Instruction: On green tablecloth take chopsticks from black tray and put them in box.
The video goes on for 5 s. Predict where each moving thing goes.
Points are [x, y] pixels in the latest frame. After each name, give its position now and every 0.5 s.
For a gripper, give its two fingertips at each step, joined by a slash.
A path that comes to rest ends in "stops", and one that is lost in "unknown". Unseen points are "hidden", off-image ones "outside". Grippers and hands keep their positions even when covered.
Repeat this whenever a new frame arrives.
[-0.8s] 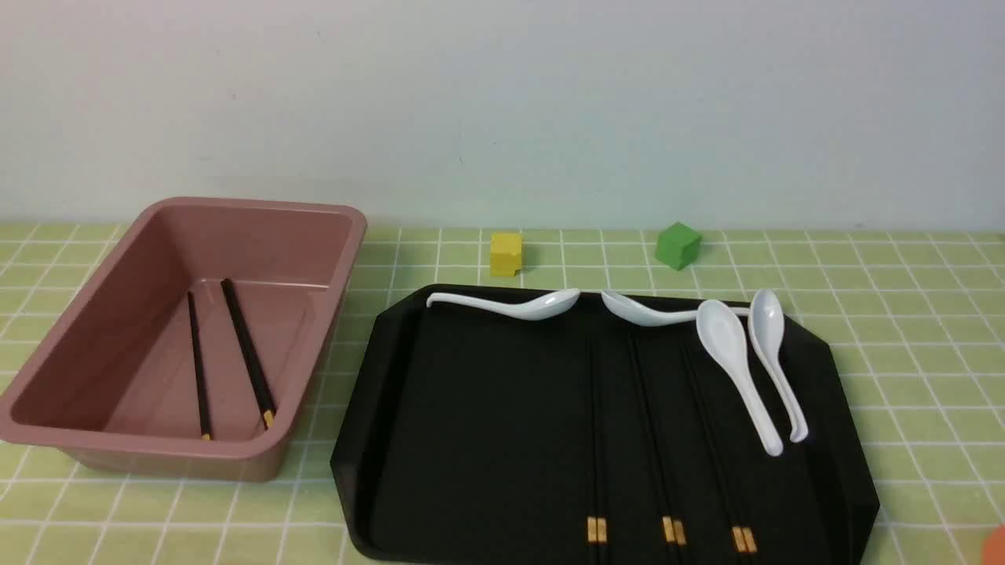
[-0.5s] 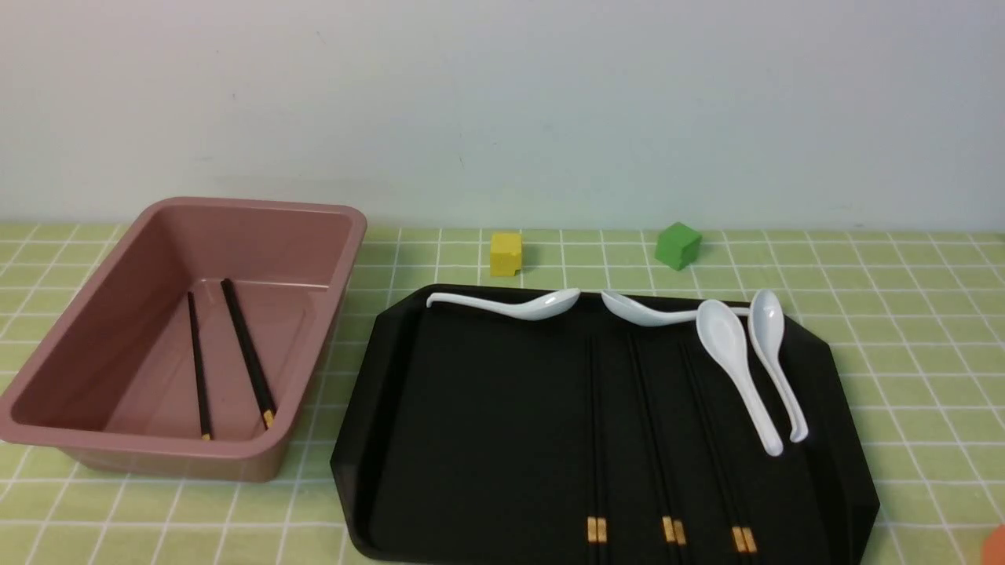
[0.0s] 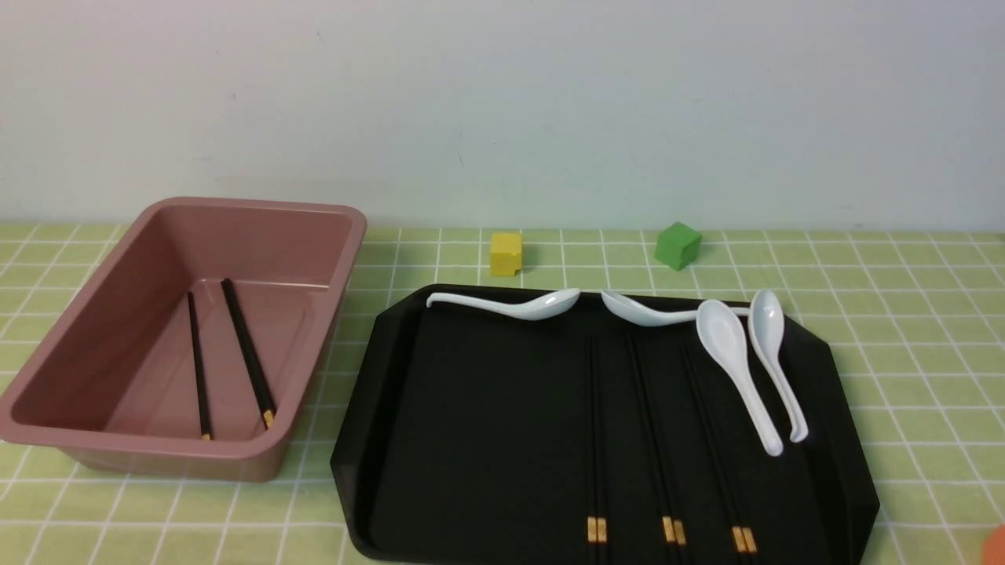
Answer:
black chopstick with gold band: [592, 447] [592, 447] [592, 447] [592, 447] [592, 447] [592, 447] [592, 447] [593, 448] [595, 433] [356, 166] [295, 260]
black chopstick with gold band: [601, 447] [601, 447] [601, 447] [601, 447] [601, 447] [601, 447] [601, 447] [602, 448] [605, 433] [367, 166] [306, 258]
robot's left gripper: outside outside outside outside outside [508, 491]/[535, 487] [582, 466]/[628, 459] [575, 481]/[618, 478] [595, 461]/[610, 460] [336, 173]/[354, 169] [183, 337]/[200, 332]

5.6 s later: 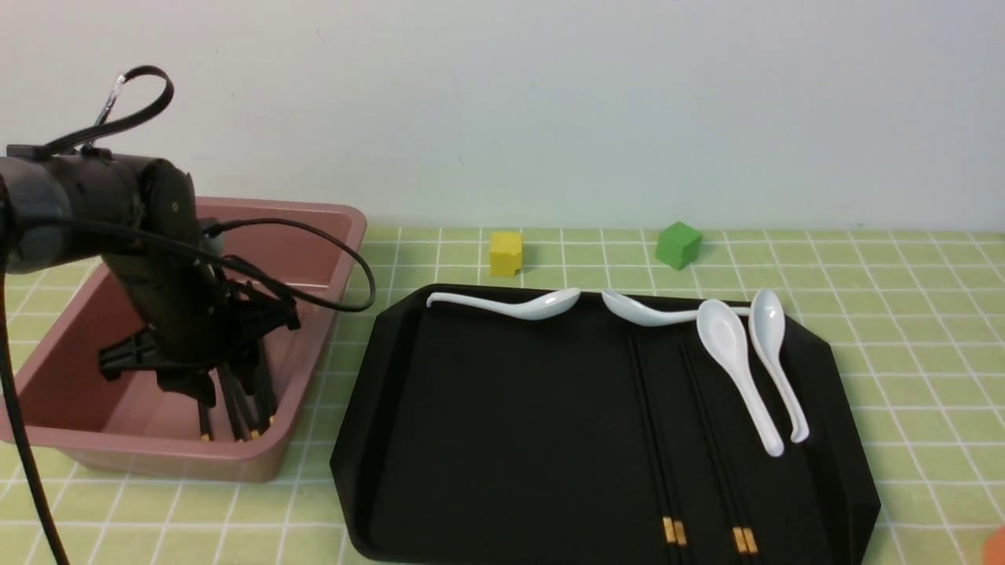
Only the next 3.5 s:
robot's left gripper: [217, 396]/[251, 385] [124, 257]/[124, 257] [16, 457]/[16, 457] outside outside outside outside outside

